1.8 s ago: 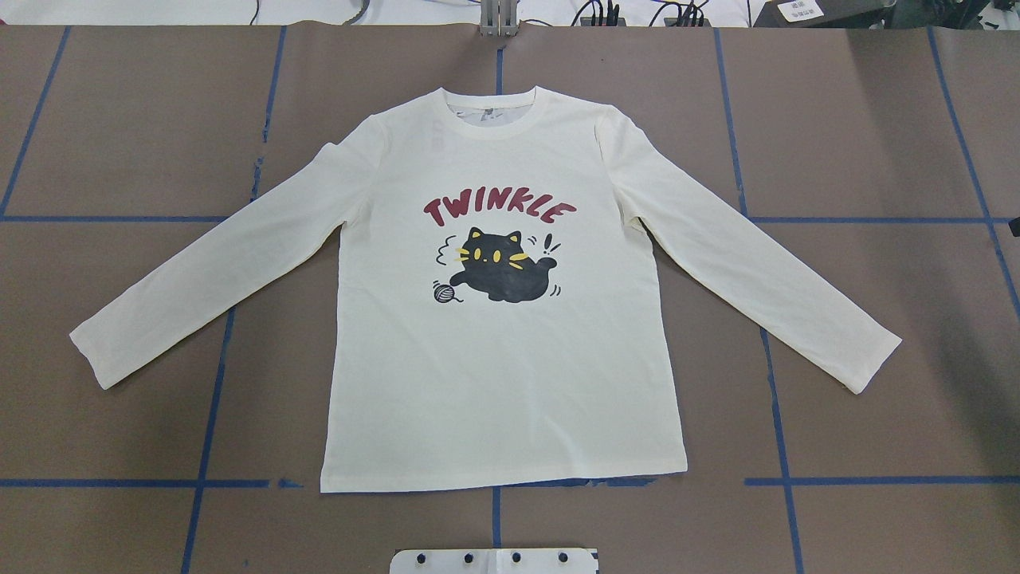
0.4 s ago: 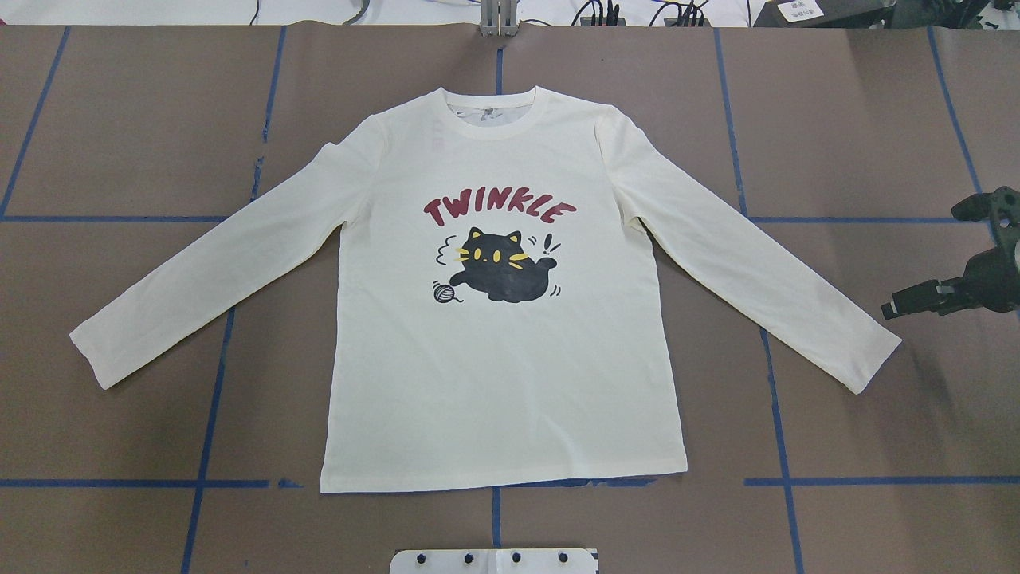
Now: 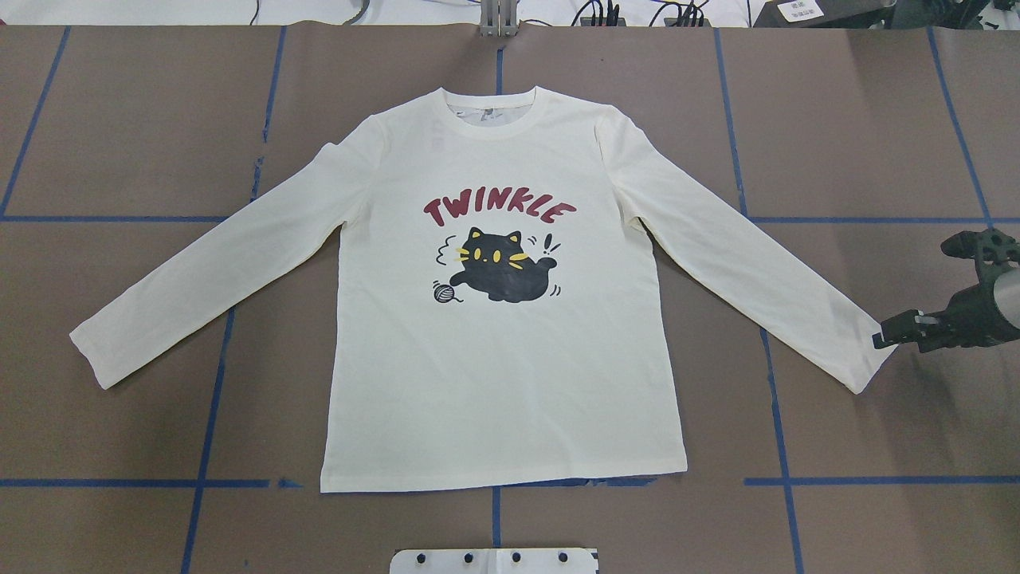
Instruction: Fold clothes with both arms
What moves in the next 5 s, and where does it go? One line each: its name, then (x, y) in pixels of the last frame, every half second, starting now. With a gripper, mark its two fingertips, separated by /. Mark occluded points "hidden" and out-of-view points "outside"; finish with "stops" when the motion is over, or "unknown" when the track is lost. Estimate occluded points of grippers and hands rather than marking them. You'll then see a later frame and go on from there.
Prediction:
white long-sleeve shirt: (496, 293) (496, 293) (485, 294) (473, 294) (460, 295) stops
robot's left gripper: outside outside outside outside outside outside outside (2, 259)/(53, 260) (50, 315)/(94, 316) (68, 331)/(107, 332) (84, 334)/(91, 334)
robot's right gripper: (875, 342)/(919, 345) (879, 345)/(908, 348) (876, 336)/(877, 336) (755, 262)/(756, 262) (539, 170)/(540, 170) (334, 245)/(337, 245) (272, 256)/(328, 270) (345, 237)/(407, 260) (420, 230)/(477, 254) stops

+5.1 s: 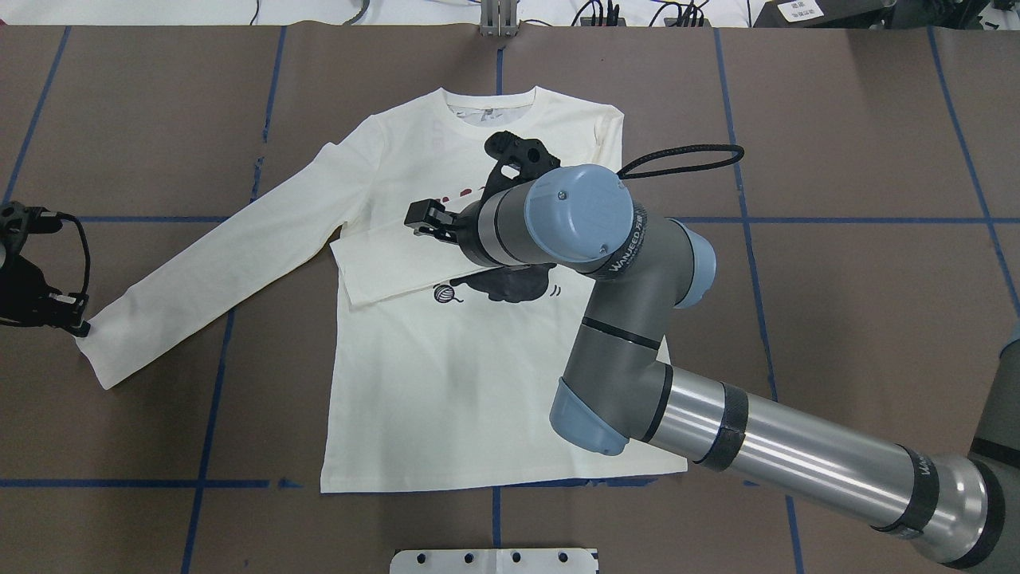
white long-sleeve shirt: (456, 295) (458, 295) (472, 294) (492, 297) stops
robot's left gripper: (85, 334)/(88, 334) (103, 331)/(104, 331) (206, 263)/(206, 263) (438, 170)/(438, 170) (632, 225)/(632, 225) (558, 217)/(592, 200) (394, 217)/(441, 196) (344, 233)/(391, 215) stops
robot's right gripper: (420, 229)/(478, 254) (430, 234)/(489, 259) (548, 208)/(603, 234) (740, 168)/(791, 188) (813, 155)/(861, 176) (791, 171)/(840, 190) (668, 271)/(723, 294) (610, 403)/(667, 428) (634, 449)/(682, 474) (660, 454)/(691, 470) (682, 462)/(684, 463)

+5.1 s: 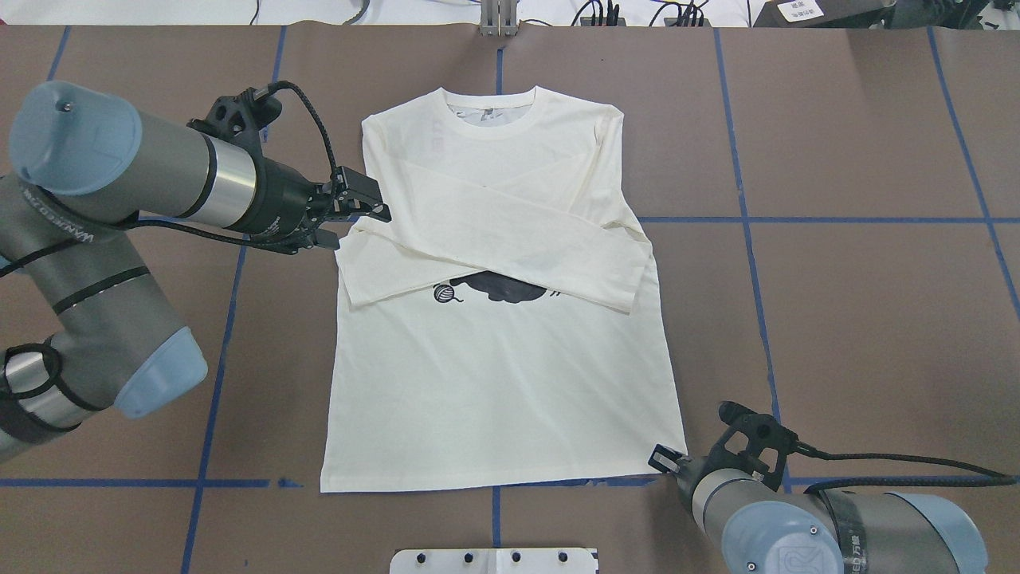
white long-sleeve shirt: (499, 300) (499, 300) (499, 300) (499, 305) (498, 314) (498, 323) (502, 333) (500, 287) (498, 251) (497, 237) (496, 224)
robot's left gripper: (340, 247)/(387, 222) (315, 390)/(361, 368) (304, 465)/(349, 444) (306, 492)/(345, 472) (327, 489)/(328, 488) (325, 510)/(327, 509) (325, 498)/(326, 498) (352, 360)/(353, 360) (325, 229)/(326, 229) (323, 186)/(324, 186) (337, 172)/(338, 171)
robot's right gripper: (681, 462)/(682, 463) (668, 462)/(669, 463) (666, 462)/(667, 463) (667, 462)/(668, 463) (669, 461)/(670, 462) (676, 496)/(677, 497) (690, 473)/(692, 474) (659, 348)/(660, 348) (659, 223)/(661, 223) (649, 178)/(650, 179) (640, 171)/(641, 171)

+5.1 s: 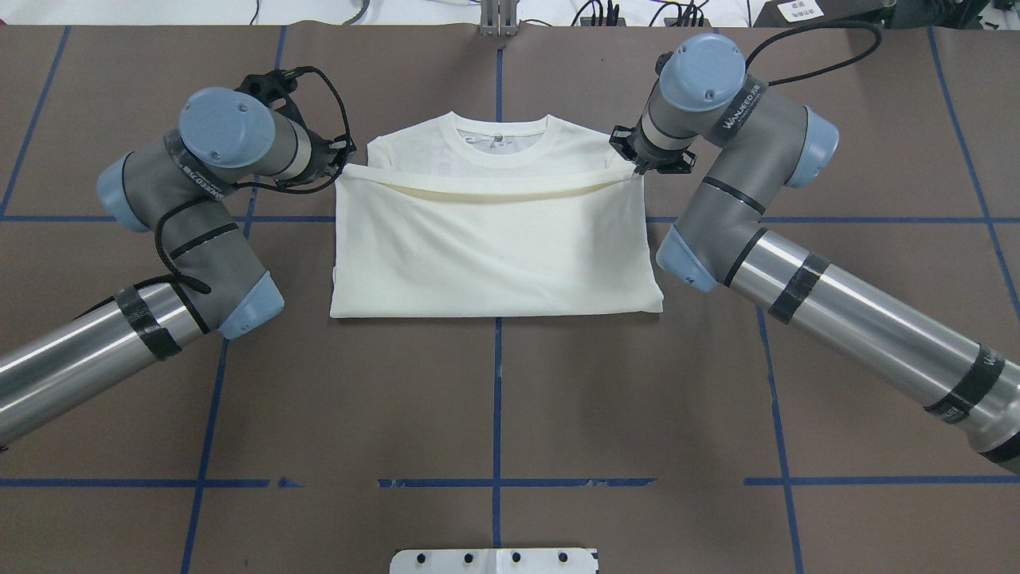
white long-sleeve shirt: (496, 222) (496, 219) (498, 216) (499, 215) (499, 215) (499, 215) (499, 215) (499, 215) (540, 255) (605, 368) (628, 416)
robot's left gripper: (336, 170)/(337, 170) (333, 167)/(338, 165) (329, 167)/(351, 156) (333, 163)/(363, 147) (338, 159)/(368, 144) (338, 160)/(367, 145) (338, 162)/(367, 146) (338, 162)/(367, 146) (342, 160)/(370, 144) (347, 189)/(375, 171) (387, 259)/(418, 232)
robot's right gripper: (640, 169)/(641, 170) (641, 163)/(642, 164) (644, 151)/(647, 152) (655, 168)/(673, 176) (659, 242)/(689, 263) (637, 266)/(663, 291) (638, 273)/(666, 299) (659, 290)/(660, 291) (686, 343)/(687, 344) (712, 560)/(714, 561) (673, 569)/outside

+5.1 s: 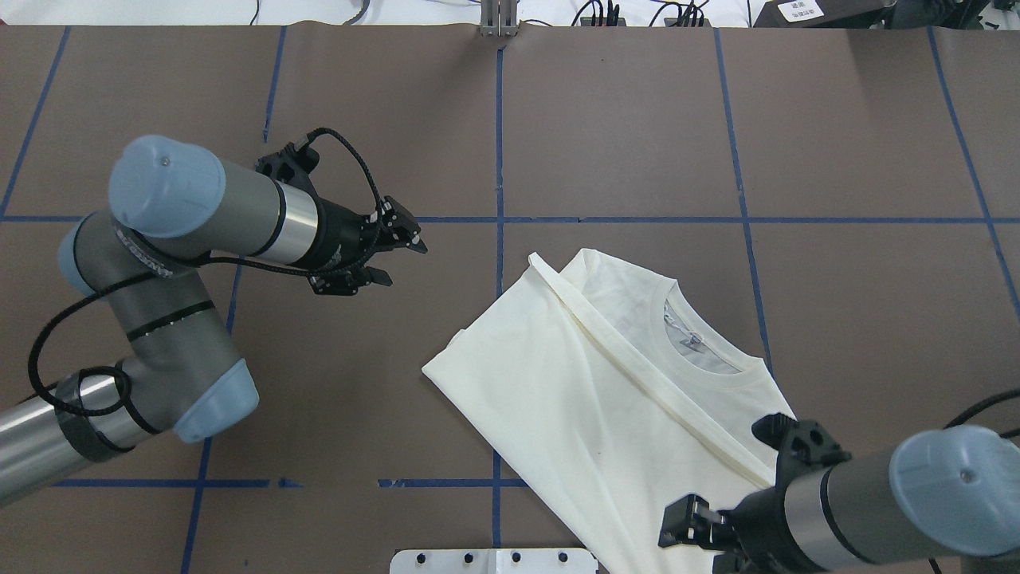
white long-sleeve shirt: (628, 418) (628, 418) (624, 414) (620, 411) (616, 407) (572, 356) (522, 299) (494, 266) stops
robot's left gripper: (393, 278)/(425, 249) (423, 381)/(453, 350) (426, 394)/(455, 365) (436, 383)/(450, 369) (434, 348)/(435, 348) (398, 224)/(399, 223) (410, 112)/(412, 110) (377, 133)/(397, 116) (352, 150)/(372, 133) stops
robot's right gripper: (666, 544)/(710, 567) (658, 424)/(718, 466) (648, 393)/(705, 436) (650, 389)/(707, 433) (654, 384)/(709, 428) (636, 373)/(691, 417) (621, 370)/(676, 413) (567, 365)/(622, 402) (524, 392)/(585, 403) (531, 395)/(591, 392) (631, 400)/(692, 389)

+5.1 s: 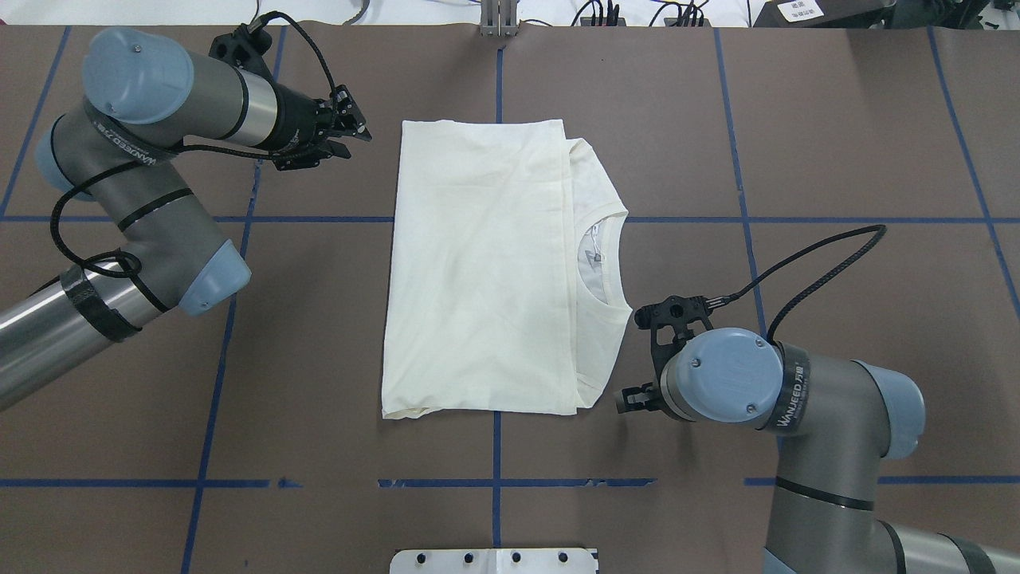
robot's left gripper: (349, 151)/(369, 135) (351, 150)/(370, 134) (348, 152)/(367, 135) (348, 152)/(367, 135) (348, 150)/(367, 134) (344, 152)/(363, 136) (350, 185)/(368, 166) (366, 315)/(384, 296) (386, 413)/(404, 394) (388, 431)/(404, 416) (397, 421)/(398, 420)
robot's right gripper: (634, 401)/(695, 390) (590, 386)/(653, 392) (557, 378)/(606, 416) (558, 387)/(596, 425) (563, 395)/(587, 418) (573, 399)/(574, 400) (568, 392)/(570, 393) (576, 401)/(577, 402) stops

